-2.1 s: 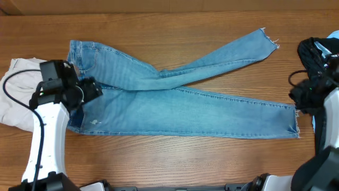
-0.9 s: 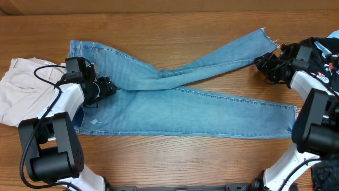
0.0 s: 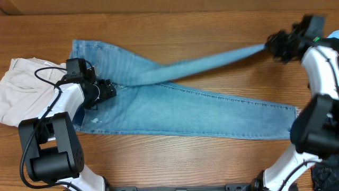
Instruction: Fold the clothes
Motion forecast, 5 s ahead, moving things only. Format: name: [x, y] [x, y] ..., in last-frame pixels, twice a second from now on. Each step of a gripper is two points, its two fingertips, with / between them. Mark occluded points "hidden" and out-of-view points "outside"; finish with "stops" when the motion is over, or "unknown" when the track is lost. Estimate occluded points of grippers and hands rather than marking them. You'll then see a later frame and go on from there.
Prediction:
blue jeans: [171, 93] [183, 90] [188, 89] [187, 90] [186, 90] [174, 90] [159, 89] [156, 89] stops
beige folded garment: [31, 93] [31, 93] [31, 93] [31, 93] [31, 93] [27, 95] [22, 98] stops
robot's left gripper: [100, 99]/[115, 91] [99, 99]/[114, 91] [97, 87]/[112, 79] [101, 59]/[116, 54] [116, 65]/[128, 62] [98, 69]/[108, 65] [74, 77]/[86, 66] [73, 83]/[94, 69] [76, 105]/[97, 90] [83, 101]/[104, 89] [87, 108]/[107, 97]
robot's right gripper: [270, 41]/[270, 41] [291, 43]/[292, 43] [294, 26]/[302, 32] [287, 58]/[296, 64] [285, 69]/[294, 75] [292, 68]/[303, 75] [290, 62]/[302, 71] [284, 59]/[302, 70] [273, 59]/[288, 69] [266, 66]/[278, 75] [259, 66]/[270, 75]

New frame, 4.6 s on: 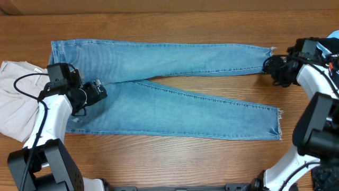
blue jeans: [155, 89] [154, 89] [160, 90] [164, 90] stops
robot's left gripper: [84, 103]/[105, 91] [88, 111]/[108, 99] [88, 115]/[108, 104] [88, 116]/[108, 105] [81, 130]/[102, 115] [53, 147]/[67, 124] [57, 135]/[67, 117] [68, 123]/[68, 123] [68, 120]/[68, 120] [68, 121]/[69, 121] [70, 123]/[70, 122]
robot's right gripper: [262, 68]/[274, 77] [260, 66]/[267, 74] [271, 77]/[271, 77] [278, 74]/[283, 80] [305, 86]/[311, 93] [294, 105]/[300, 113] [290, 107]/[296, 115] [289, 113]/[295, 121] [268, 138]/[272, 146] [273, 146]/[274, 154] [276, 146]/[276, 146]

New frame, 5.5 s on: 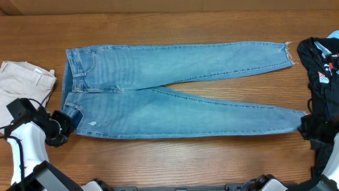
blue jeans: [172, 90] [172, 91] [174, 84] [171, 80] [170, 80] stops
robot's left gripper: [73, 127]/[73, 127] [64, 126]/[64, 126] [56, 106]/[56, 106] [64, 80]/[64, 79] [69, 76]/[69, 76] [61, 76]/[68, 66] [69, 83]/[75, 73] [82, 86]/[91, 78] [85, 99]/[95, 92] stops
robot's right gripper: [301, 128]/[301, 128] [323, 122]/[323, 122] [318, 85]/[318, 86] [298, 63]/[298, 63] [291, 53]/[291, 53] [287, 51]/[290, 54] [287, 61]/[295, 69] [290, 68]/[301, 77] [279, 69]/[290, 77] [284, 72]/[289, 76] [289, 74]/[289, 74]

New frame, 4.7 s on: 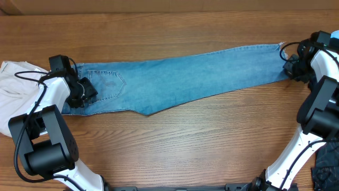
robot's right gripper: [288, 75]/[290, 76] [289, 72]/[289, 72] [289, 23]/[289, 23] [291, 43]/[291, 43] [296, 60]/[300, 63] [289, 51]/[297, 54] [281, 54]/[288, 57] [284, 57]/[284, 57] [300, 23]/[300, 23] [295, 34]/[295, 34] [295, 34]/[308, 40]

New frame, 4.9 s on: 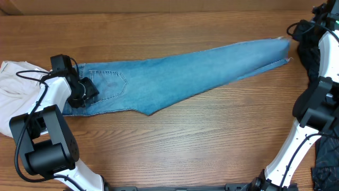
blue jeans: [170, 79] [170, 79] [170, 79] [169, 81] [177, 81] stops
robot's left gripper: [85, 100]/[96, 93] [85, 100]/[95, 92] [85, 100]/[95, 93] [84, 102]/[94, 95] [93, 106]/[104, 96] [92, 104]/[103, 95] stops
robot's right gripper: [294, 34]/[304, 38] [294, 38]/[308, 45] [278, 51]/[290, 57] [281, 58]/[281, 58] [311, 37]/[311, 37] [302, 43]/[316, 51] [298, 56]/[311, 65] [291, 54]/[301, 60] [286, 50]/[294, 53] [286, 51]/[293, 55] [290, 55]/[291, 55]

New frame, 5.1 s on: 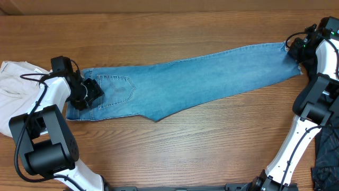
blue jeans: [177, 83] [177, 82] [176, 83] [176, 83] [176, 83] [176, 83] [173, 83] [162, 86] [153, 87] [149, 87] [149, 87]
robot's left gripper: [91, 102]/[103, 93] [91, 102]/[103, 93] [91, 102]/[103, 93] [91, 102]/[103, 93] [91, 102]/[103, 93] [91, 102]/[102, 93] [91, 102]/[103, 92] [91, 103]/[103, 93] [91, 103]/[103, 93] [91, 103]/[104, 93] [78, 96]/[96, 85]
robot's right gripper: [290, 55]/[290, 55] [294, 40]/[294, 40] [286, 38]/[295, 42] [288, 57]/[297, 61] [283, 56]/[288, 58] [280, 58]/[280, 58] [282, 57]/[282, 57] [242, 52]/[242, 52] [177, 71]/[177, 71] [154, 80]/[161, 78] [205, 53]/[212, 53]

